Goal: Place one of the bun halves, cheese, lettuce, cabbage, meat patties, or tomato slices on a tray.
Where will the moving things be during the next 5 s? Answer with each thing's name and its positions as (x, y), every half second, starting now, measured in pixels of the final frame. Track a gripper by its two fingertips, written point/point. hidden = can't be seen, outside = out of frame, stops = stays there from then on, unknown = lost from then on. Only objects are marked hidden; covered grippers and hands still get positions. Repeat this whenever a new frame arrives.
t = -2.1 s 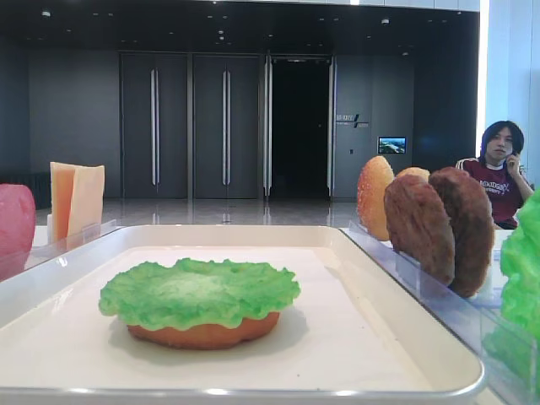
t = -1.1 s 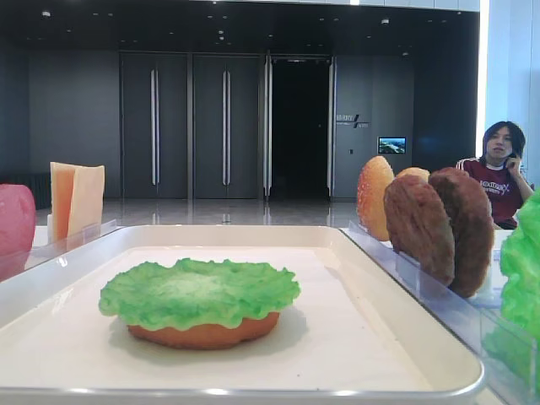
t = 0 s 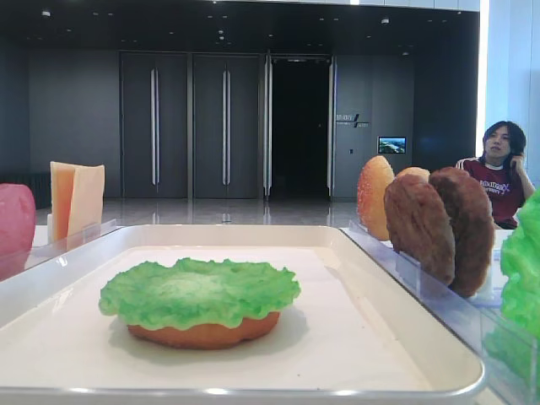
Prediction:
robot's left gripper: outside outside outside outside outside outside (19, 163)/(80, 163) outside/(53, 170) outside/(56, 172) (5, 205)/(67, 215) outside/(47, 231)

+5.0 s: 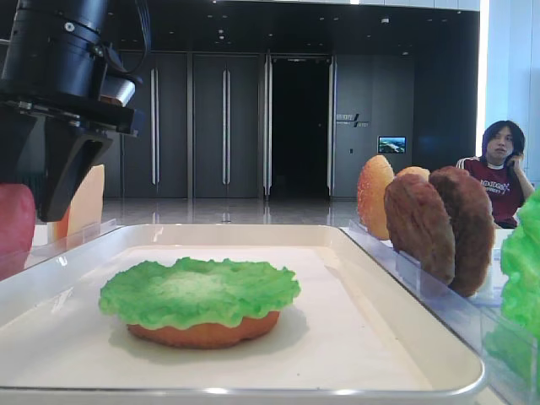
red tomato slice: (5, 234) (10, 234) (35, 142) (98, 136) (177, 173) (197, 189) (209, 211) (213, 238) (211, 246) (198, 272) (192, 284)
robot's left gripper: outside/(45, 230) (10, 221)/(18, 223) (34, 132)/(42, 133) (86, 125)/(95, 121) (181, 144)/(188, 137) (172, 157)/(178, 150) (199, 182)/(205, 174) (204, 218)/(210, 210) (202, 221)/(208, 215) (166, 257)/(209, 215) (148, 235)/(208, 187)

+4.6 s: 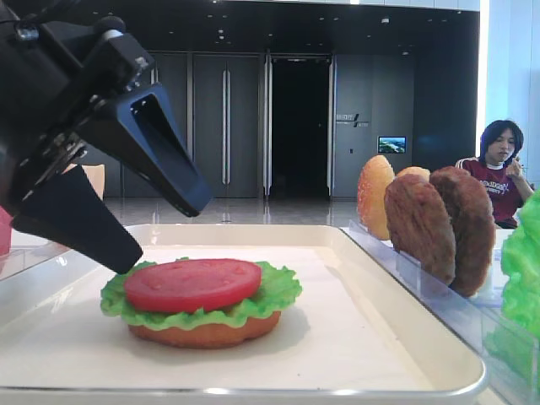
robot's left gripper: (151, 269)/(211, 216) (149, 198)/(208, 149) (57, 140)/(120, 100) outside outside stops

